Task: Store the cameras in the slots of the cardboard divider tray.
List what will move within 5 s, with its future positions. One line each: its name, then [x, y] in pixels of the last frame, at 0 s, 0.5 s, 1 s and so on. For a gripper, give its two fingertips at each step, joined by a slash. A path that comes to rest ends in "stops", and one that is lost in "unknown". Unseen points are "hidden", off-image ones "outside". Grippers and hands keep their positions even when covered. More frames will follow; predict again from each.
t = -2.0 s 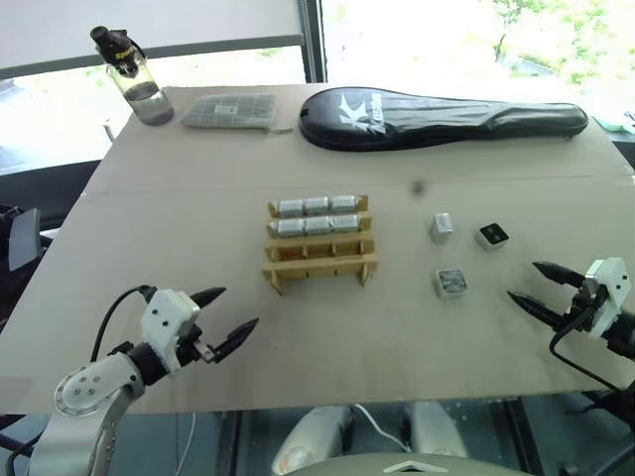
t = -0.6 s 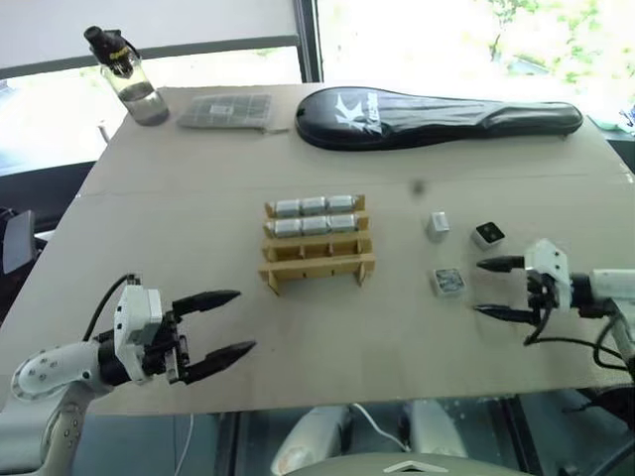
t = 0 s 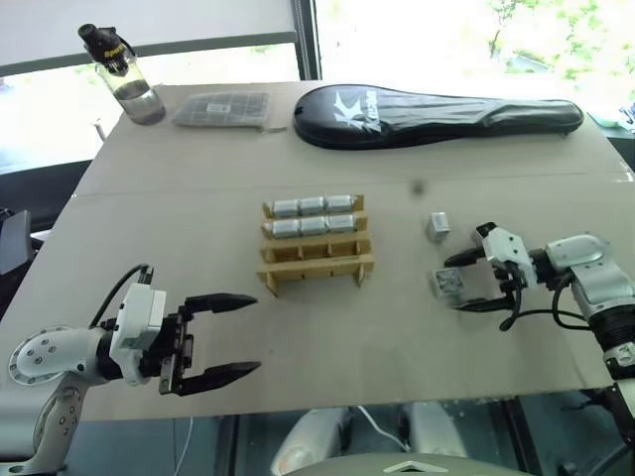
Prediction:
silver cube camera with grey face: [446, 283] [444, 285] [351, 257] [319, 240] [312, 243] [308, 242] [291, 217] [267, 231] [280, 239] [282, 245] [282, 249]
silver cube camera with black face: [486, 236] [487, 236] hidden [476, 231] [472, 230] [472, 230] [475, 231] [479, 232] stops
small silver cube camera: [438, 226] [438, 226] [434, 225] [427, 224] [423, 223] [423, 223] [427, 224] stops
left gripper: [258, 300]/[262, 364] [258, 296]/[260, 358] [275, 242]/[294, 284] [292, 233]/[307, 261] [299, 231]/[306, 245] [296, 232]/[305, 244] [282, 208]/[291, 222] [258, 221]/[265, 237] [272, 227]/[278, 244] [272, 233]/[277, 251] [271, 234]/[275, 258]
right gripper: [443, 264]/[452, 308] [438, 270]/[446, 300] [349, 236]/[350, 271] [310, 222]/[320, 253] [301, 226]/[313, 256] [297, 224]/[310, 257] [323, 223]/[324, 280] [433, 254]/[424, 299] [437, 253]/[427, 300] stops

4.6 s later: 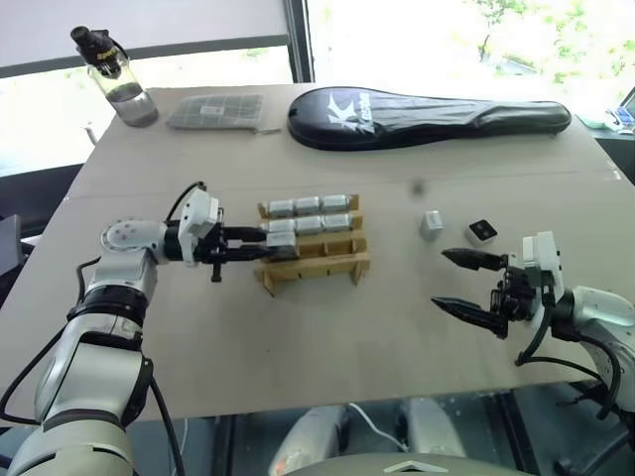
silver cube camera with grey face: [282, 245] [282, 249] [283, 254] [278, 256] [282, 255] [281, 255] [279, 256] [275, 257] stops
silver cube camera with black face: [480, 233] [481, 234] [482, 234] [477, 233] [480, 233] [482, 234] [445, 232] [381, 229] [334, 221] [329, 222] [324, 223]
left gripper: [272, 233]/[277, 251] [271, 234]/[275, 259] [271, 235]/[273, 268] [263, 217]/[262, 263] [272, 240]/[269, 292] [262, 240]/[264, 287] [273, 230]/[276, 272] [294, 208]/[298, 246] [311, 200]/[315, 233] [313, 202]/[318, 229] [315, 204]/[321, 225]
right gripper: [440, 252]/[431, 298] [442, 253]/[431, 300] [443, 254]/[432, 301] [491, 227]/[462, 255] [493, 224]/[460, 233] [493, 229]/[467, 240] [451, 224]/[436, 240] [380, 213]/[378, 238] [330, 201]/[337, 232] [322, 196]/[333, 234] [313, 191]/[328, 237]

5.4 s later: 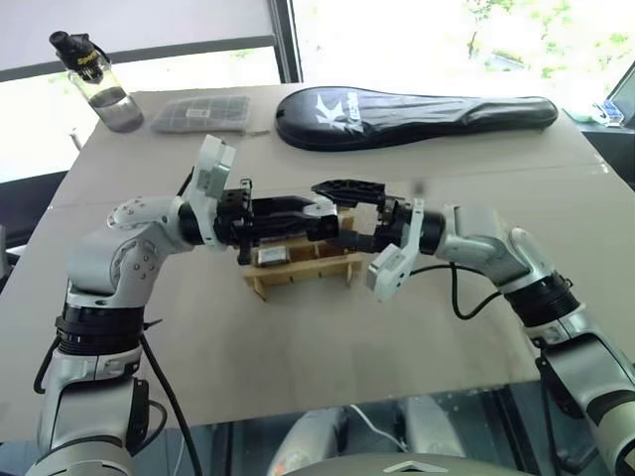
silver cube camera with grey face: [272, 258] [275, 257] [288, 254] [286, 254] [286, 254] [286, 254] [285, 254] [284, 254] [279, 254] stops
silver cube camera with black face: [320, 221] [302, 225] [293, 238] [303, 237] [314, 232] [313, 238] [313, 243] [313, 249] [308, 250] stops
small silver cube camera: hidden [424, 224] [438, 226] [436, 226] [435, 226] [435, 226] [434, 226] [434, 226] [430, 225] [428, 223] [419, 220]
left gripper: [316, 202]/[322, 221] [295, 208]/[302, 229] [289, 225]/[295, 242] [300, 224]/[305, 242] [311, 217]/[315, 236] [310, 224]/[315, 242] [309, 221]/[314, 246] [309, 207]/[312, 250] [256, 224]/[266, 272] [226, 235]/[242, 285] [220, 233]/[237, 282]
right gripper: [311, 188]/[326, 239] [439, 208]/[410, 255] [465, 258]/[450, 303] [473, 270]/[462, 322] [477, 264]/[463, 314] [481, 262]/[465, 310] [483, 258]/[464, 304] [484, 250]/[460, 291] [456, 228]/[429, 245] [440, 218]/[417, 226] [429, 211]/[409, 223]

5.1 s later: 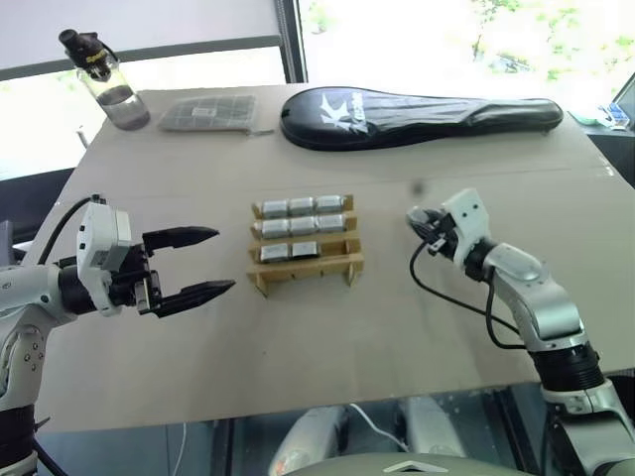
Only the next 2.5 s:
silver cube camera with grey face: [274, 254] [268, 257] stops
silver cube camera with black face: [304, 251] [299, 253] stops
small silver cube camera: [418, 219] [331, 227] [319, 238] [319, 246] [321, 252] [324, 250]
left gripper: [219, 232]/[236, 282] [221, 232]/[238, 281] [213, 236]/[233, 286] [208, 235]/[230, 286] [204, 246]/[228, 293] [197, 264]/[226, 303]
right gripper: [428, 210]/[408, 222] [331, 213]/[329, 236] [316, 224]/[318, 247] [316, 233]/[319, 255] [344, 237]/[348, 265] [408, 237]/[407, 275]

